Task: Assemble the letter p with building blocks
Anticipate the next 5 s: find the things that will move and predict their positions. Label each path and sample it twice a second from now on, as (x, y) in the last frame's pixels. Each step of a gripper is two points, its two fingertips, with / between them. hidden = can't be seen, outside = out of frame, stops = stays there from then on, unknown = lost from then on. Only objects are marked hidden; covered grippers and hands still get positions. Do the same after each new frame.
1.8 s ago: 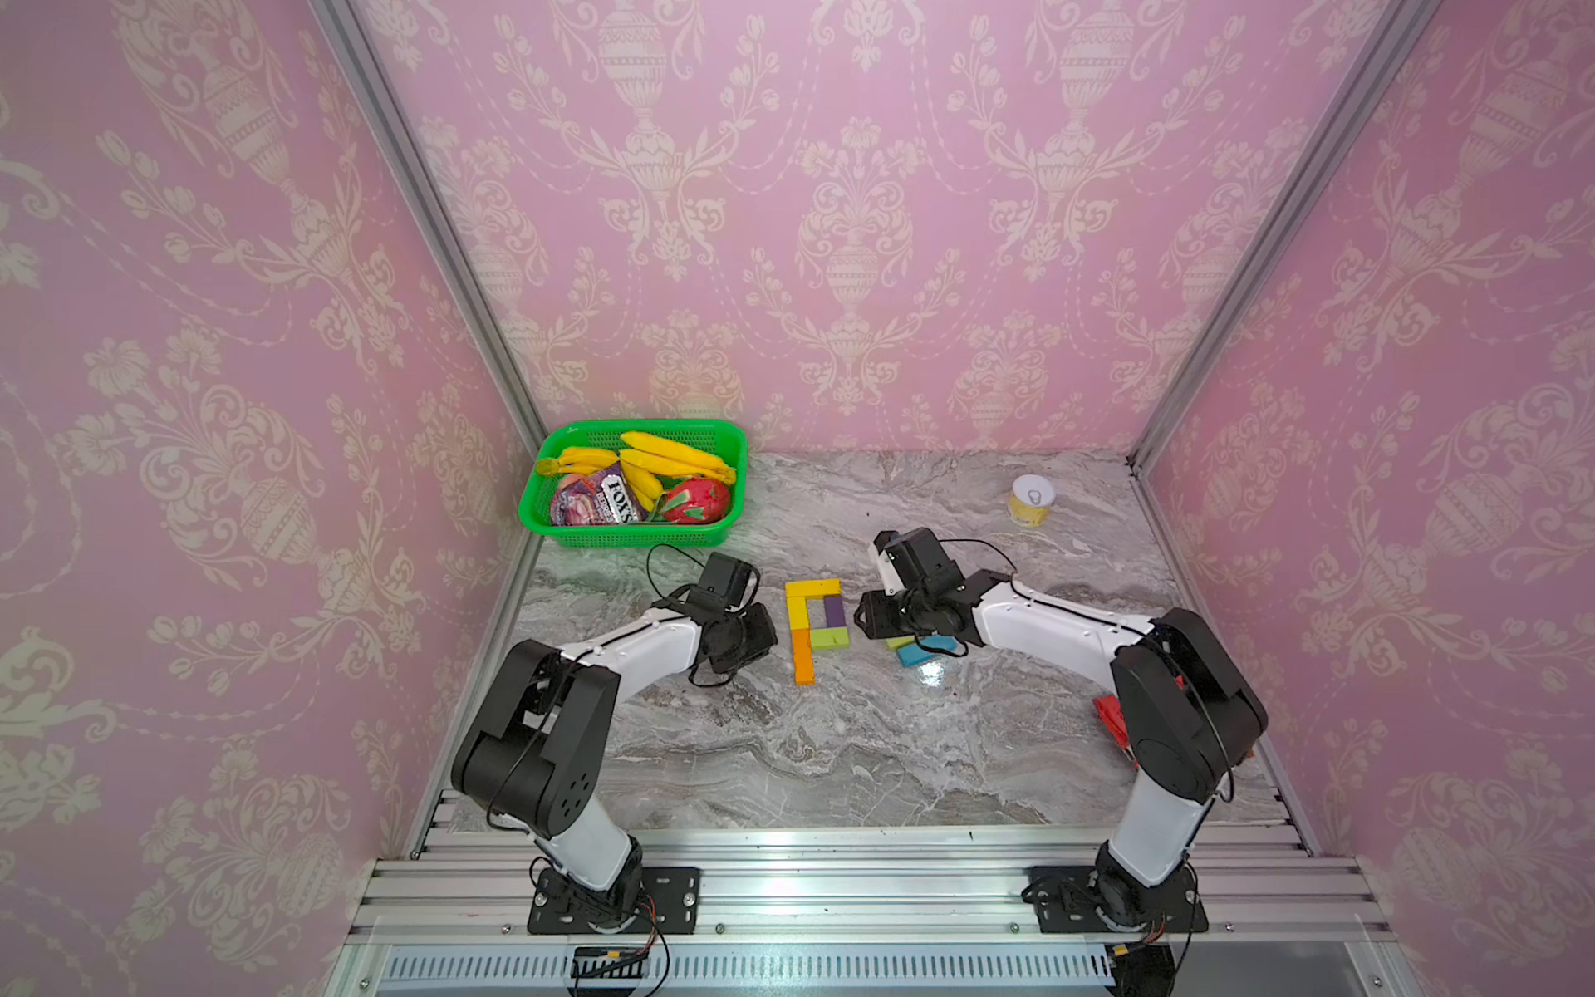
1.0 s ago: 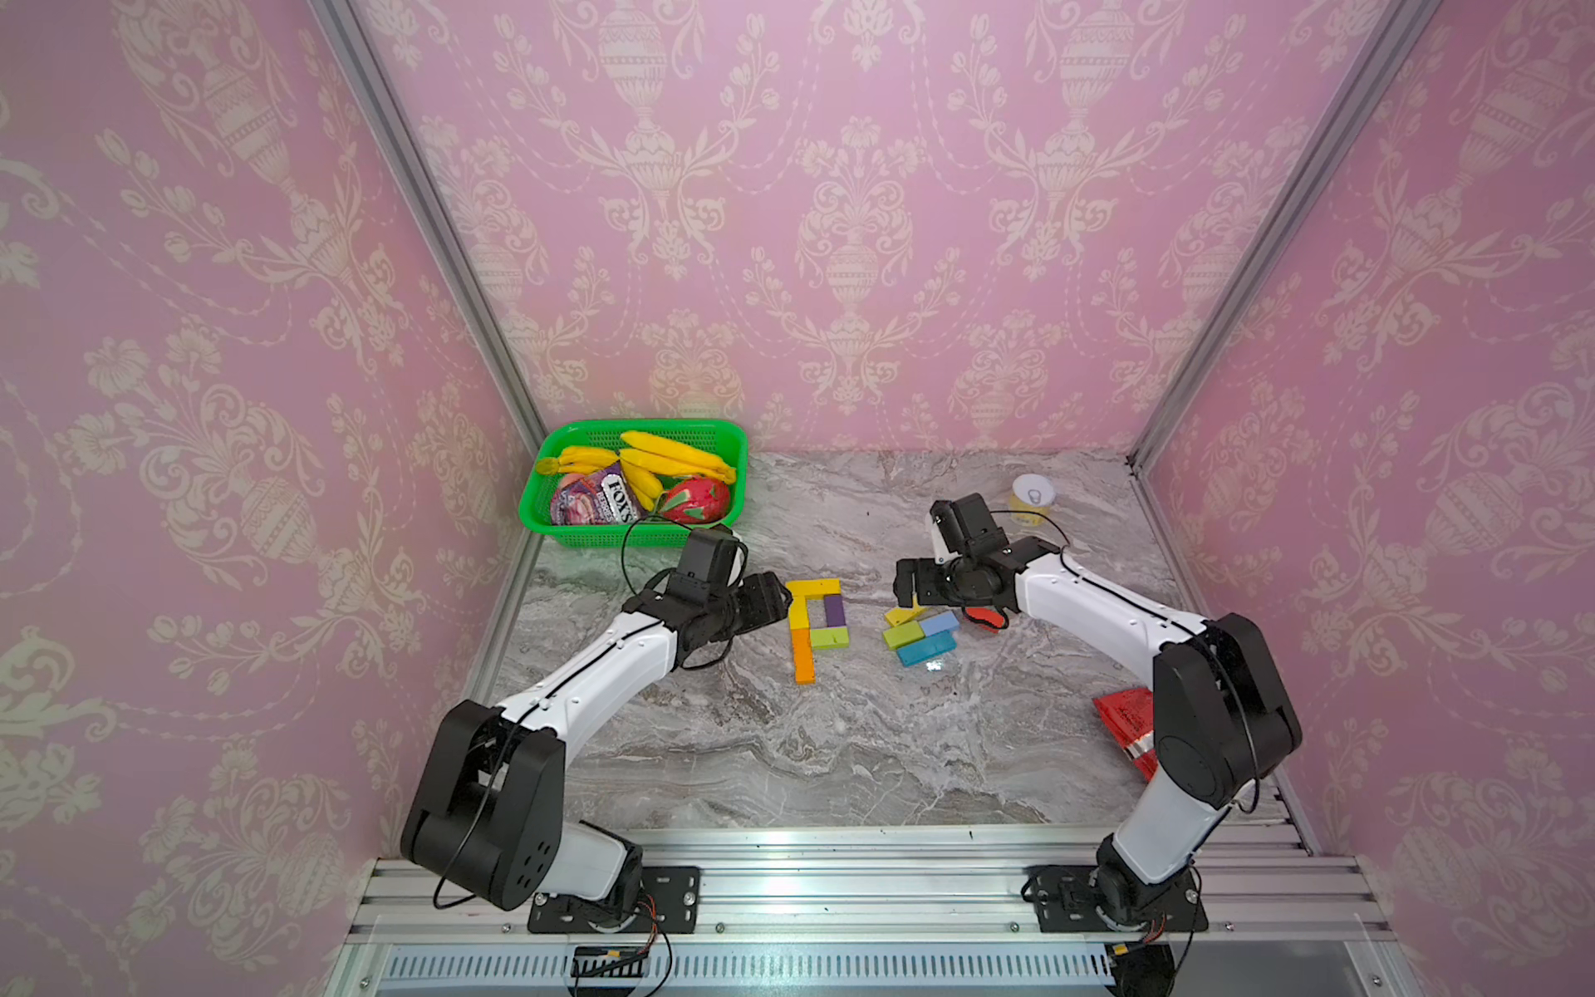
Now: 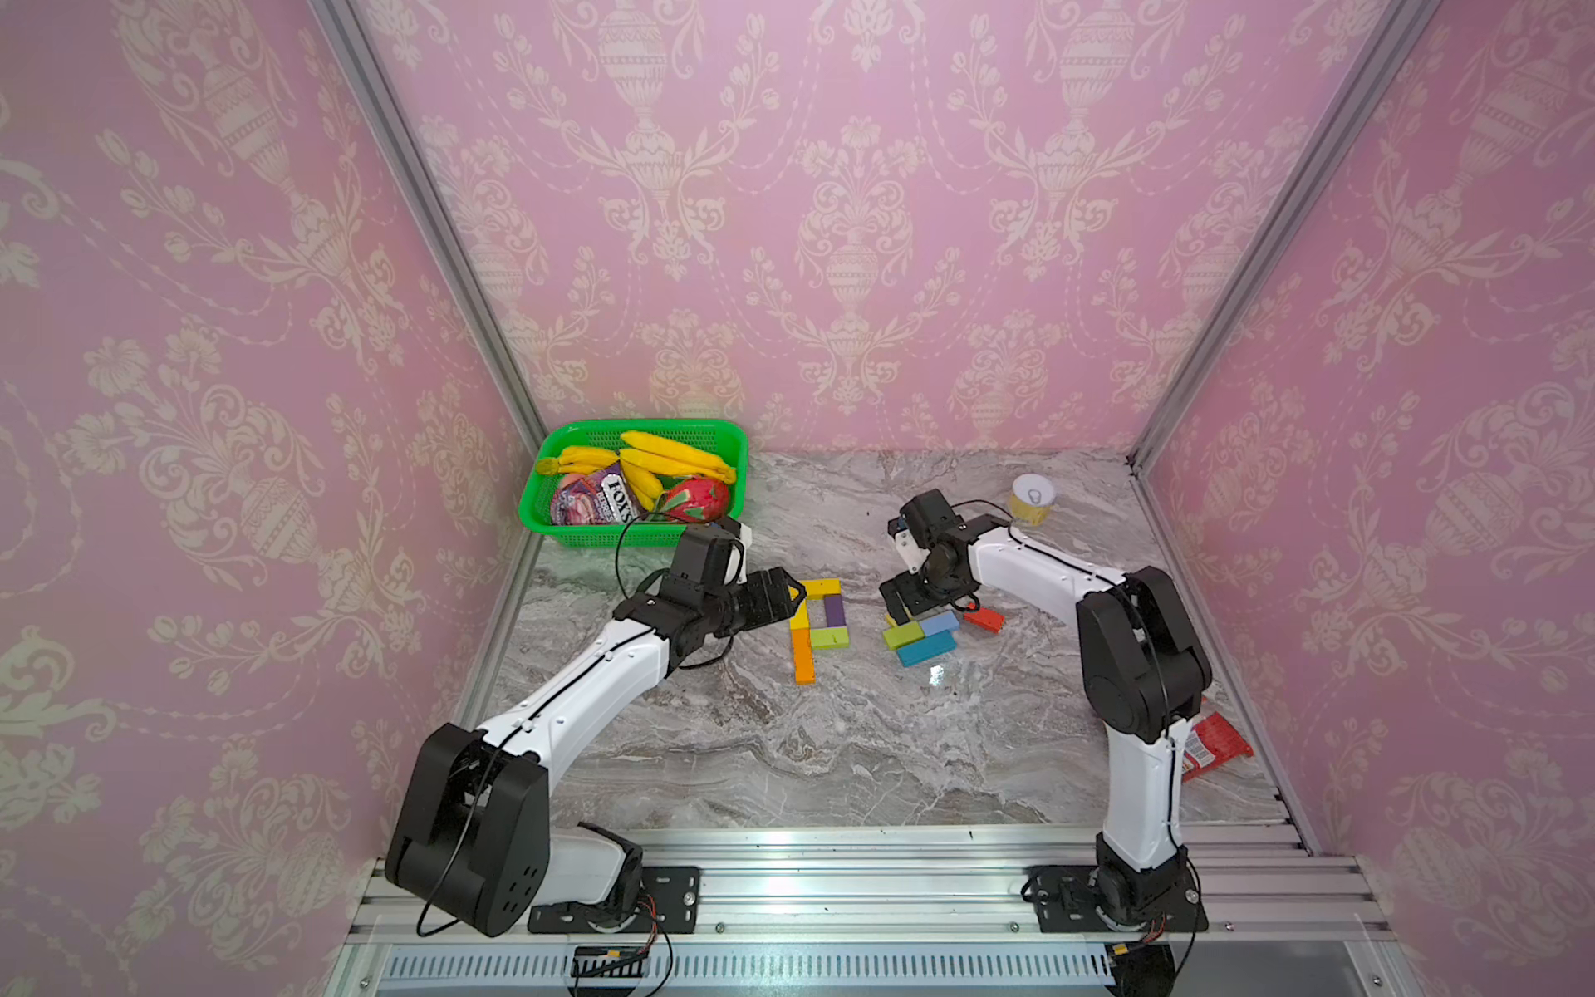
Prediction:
left gripper: (805, 598)/(802, 588) (805, 600)/(802, 590) (803, 603)/(801, 593) (802, 606)/(800, 596) (802, 608)/(800, 598) (802, 608)/(800, 598) (805, 608)/(802, 598) (870, 608)/(867, 598) (902, 618)/(900, 608) (903, 617)/(901, 607) (908, 632)/(905, 622)
right gripper: (900, 623)/(887, 596) (895, 629)/(885, 606) (897, 623)/(887, 602) (896, 600)/(890, 580) (896, 588)/(893, 566) (897, 588)/(895, 561) (960, 606)/(954, 581) (964, 623)/(962, 601) (950, 608)/(945, 596) (930, 617)/(926, 607) (924, 630)/(921, 620)

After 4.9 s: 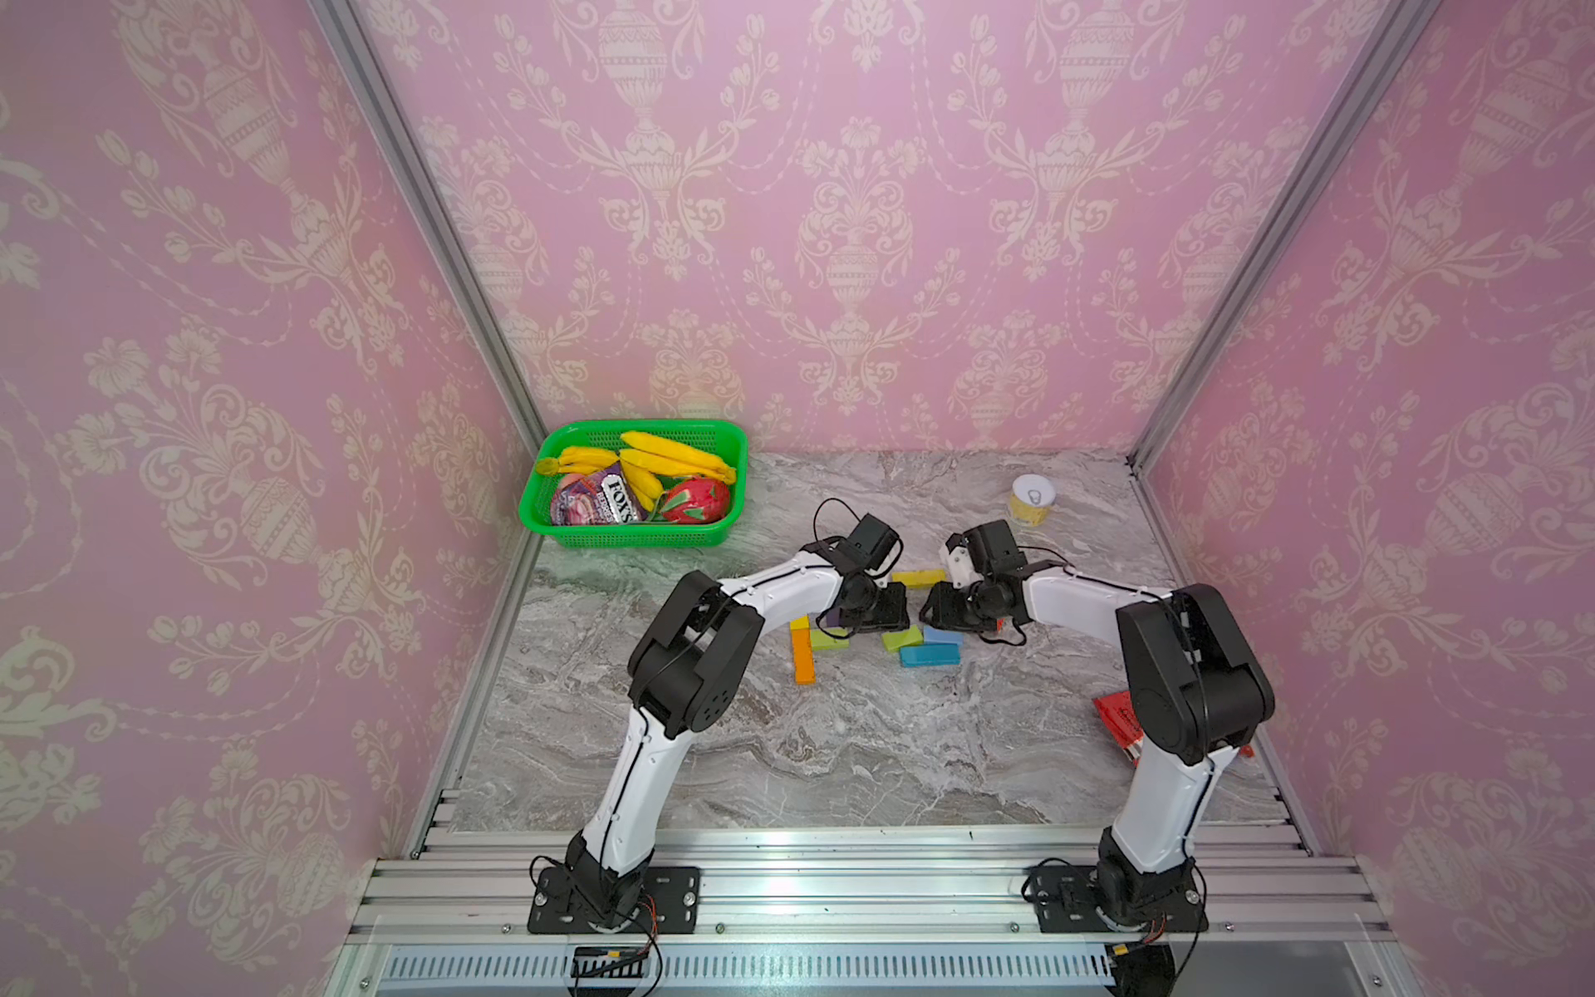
red block: (987, 618) (984, 617) (982, 616) (982, 616) (982, 616) (982, 616) (986, 624) (959, 614) stops
long teal block: (930, 656) (927, 690) (925, 725) stops
light blue block: (940, 633) (941, 673) (942, 713) stops
left gripper: (907, 623)/(905, 613) (910, 665)/(908, 656) (912, 708)/(912, 698) (881, 643)/(880, 633) (850, 578)/(847, 568) (846, 574)/(844, 564) (841, 577)/(838, 567) (842, 582)/(839, 572) (837, 583)/(835, 573) (836, 589)/(833, 579) (850, 600)/(847, 590)
right gripper: (922, 621)/(920, 611) (930, 668)/(926, 658) (937, 715)/(932, 705) (946, 668)/(940, 649) (954, 621)/(947, 593) (964, 625)/(959, 604) (974, 628)/(984, 616) (947, 614)/(966, 608) (935, 616)/(957, 611) (940, 610)/(950, 600) (947, 640)/(949, 629)

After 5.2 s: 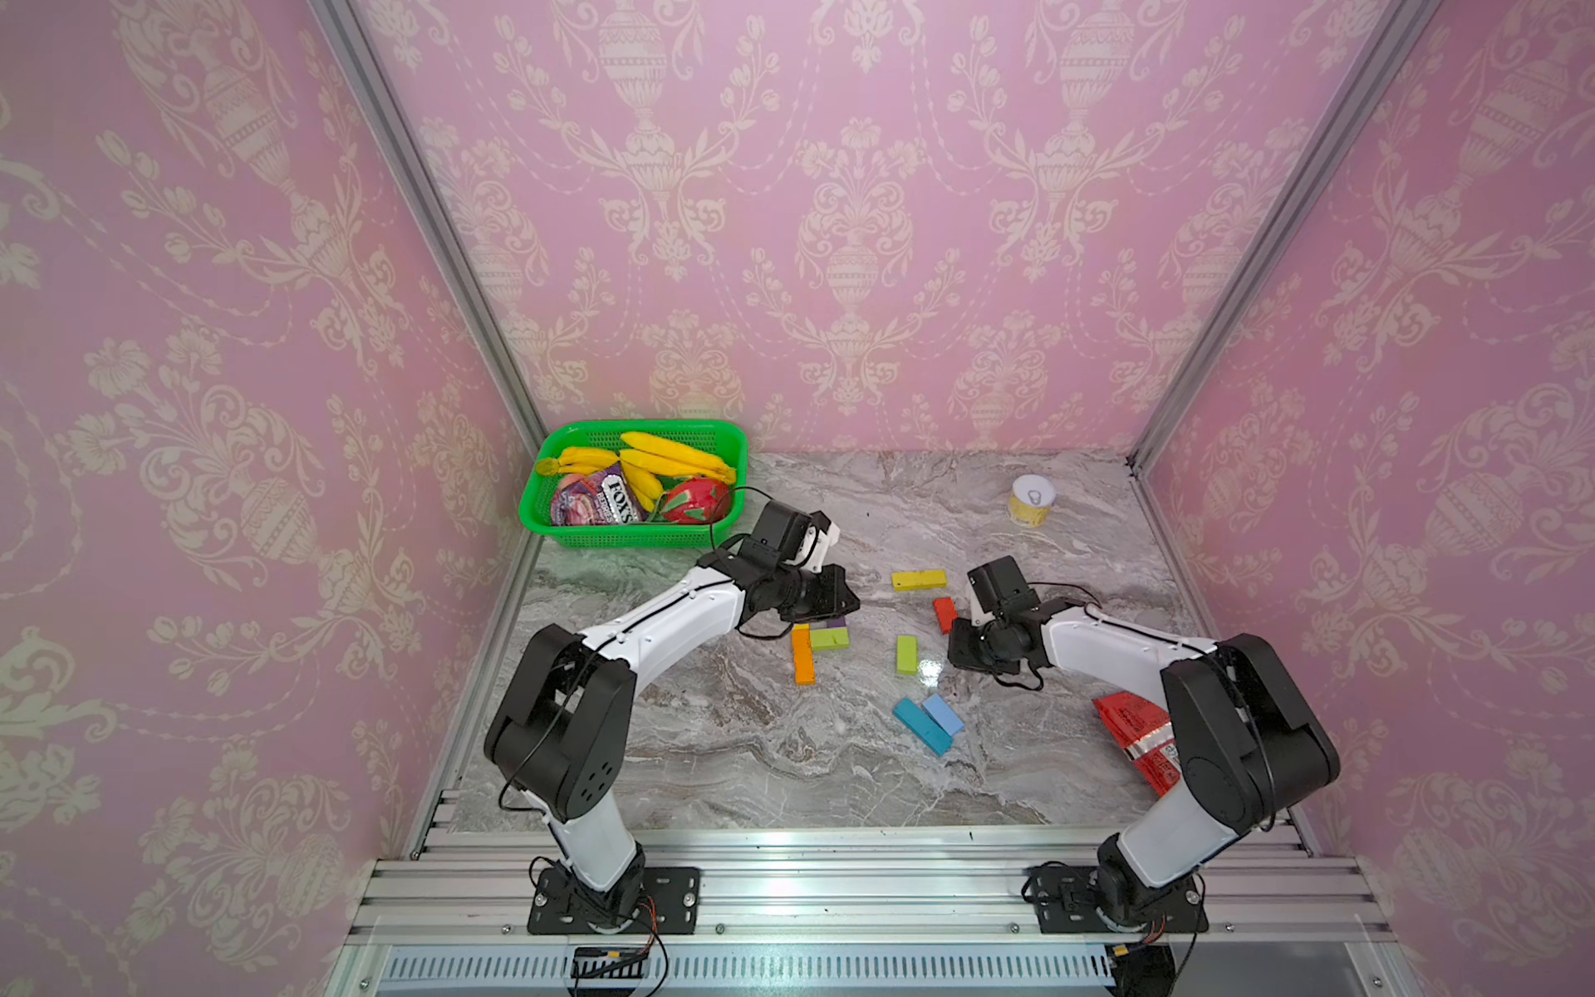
left gripper: (860, 606)/(857, 596) (872, 611)/(870, 603) (872, 611)/(870, 603) (872, 612)/(870, 604) (887, 615)/(885, 606) (907, 614)/(905, 604) (923, 612)/(922, 602) (936, 610)/(936, 600) stops
right gripper: (950, 661)/(950, 651) (940, 643)/(940, 633) (938, 636)/(938, 626) (936, 632)/(936, 622) (950, 619)/(948, 609) (959, 609)/(957, 599) stops

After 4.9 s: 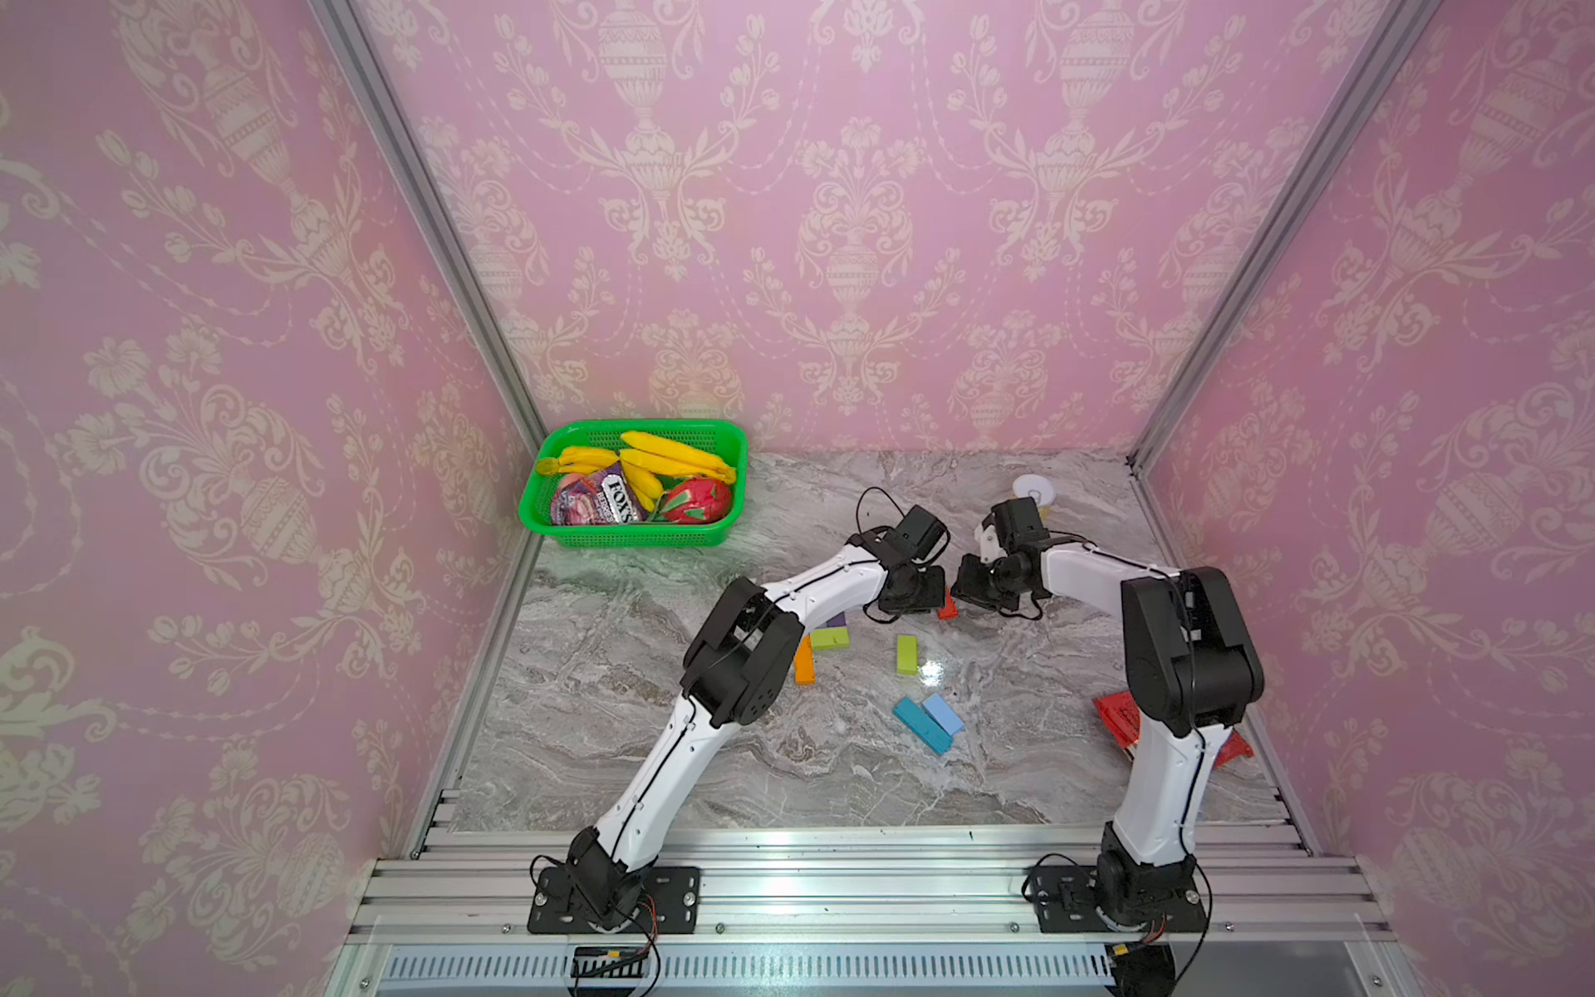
lime green block: (907, 653) (907, 653) (907, 653) (907, 653) (907, 653) (907, 653) (908, 649) (911, 630) (913, 611) stops
left gripper: (942, 606)/(942, 596) (930, 604)/(930, 594) (919, 602)/(919, 592) (907, 601)/(907, 591) (865, 613)/(865, 601) (827, 593)/(825, 583) stops
right gripper: (954, 596)/(954, 586) (962, 607)/(962, 597) (969, 619)/(969, 609) (977, 631)/(977, 621) (907, 655)/(909, 643) (888, 663)/(918, 661) (893, 659)/(920, 657) (898, 640)/(923, 638) (903, 621)/(926, 618) stops

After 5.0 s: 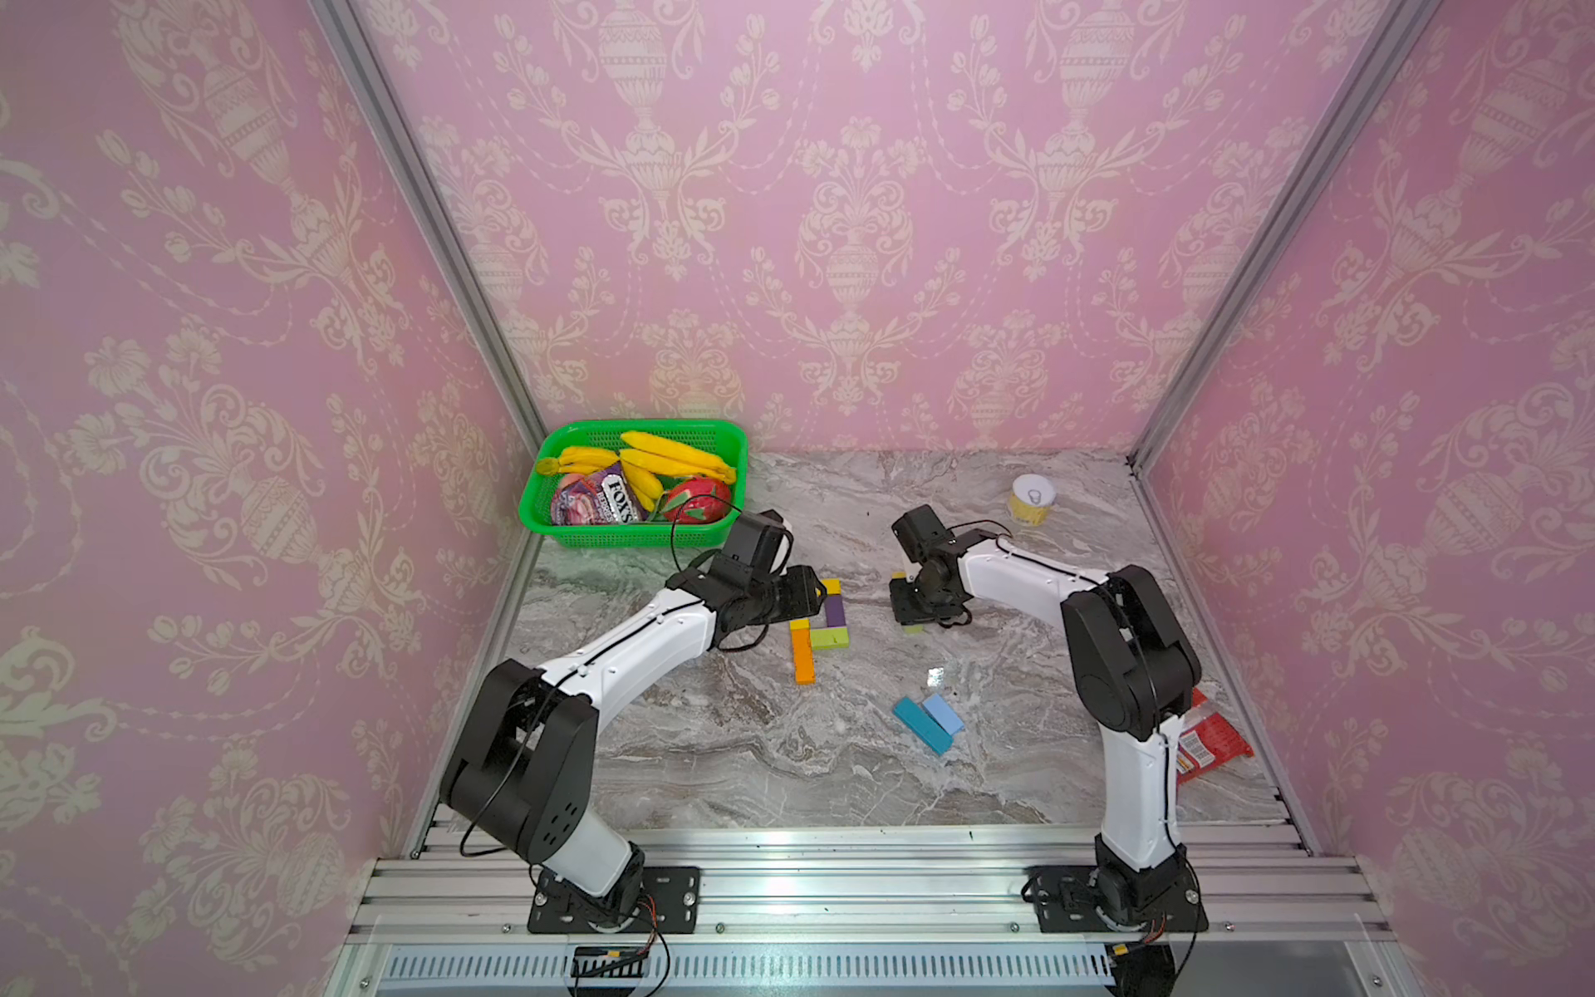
left gripper: (825, 598)/(822, 588) (825, 598)/(822, 588) (825, 601)/(822, 591) (830, 603)/(827, 593) (872, 628)/(872, 618) stops

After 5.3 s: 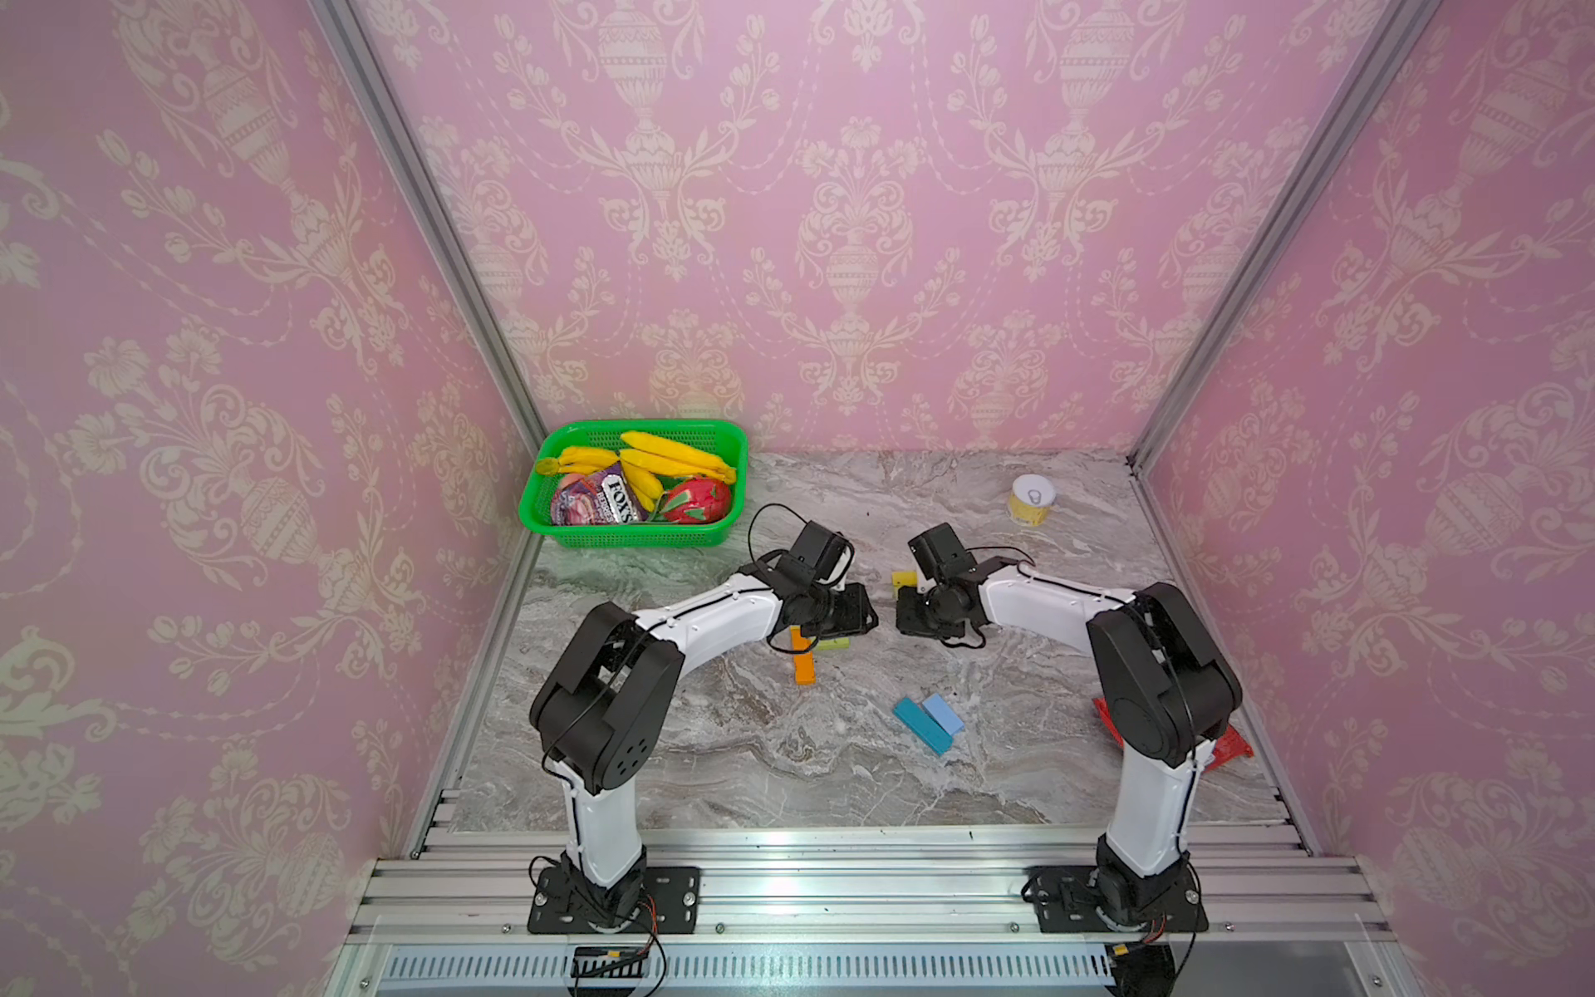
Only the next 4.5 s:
right gripper: (900, 631)/(900, 621) (933, 636)/(933, 626) (964, 643)/(964, 633) (941, 632)/(941, 622) (934, 625)/(934, 615) (927, 621)/(927, 612) stops

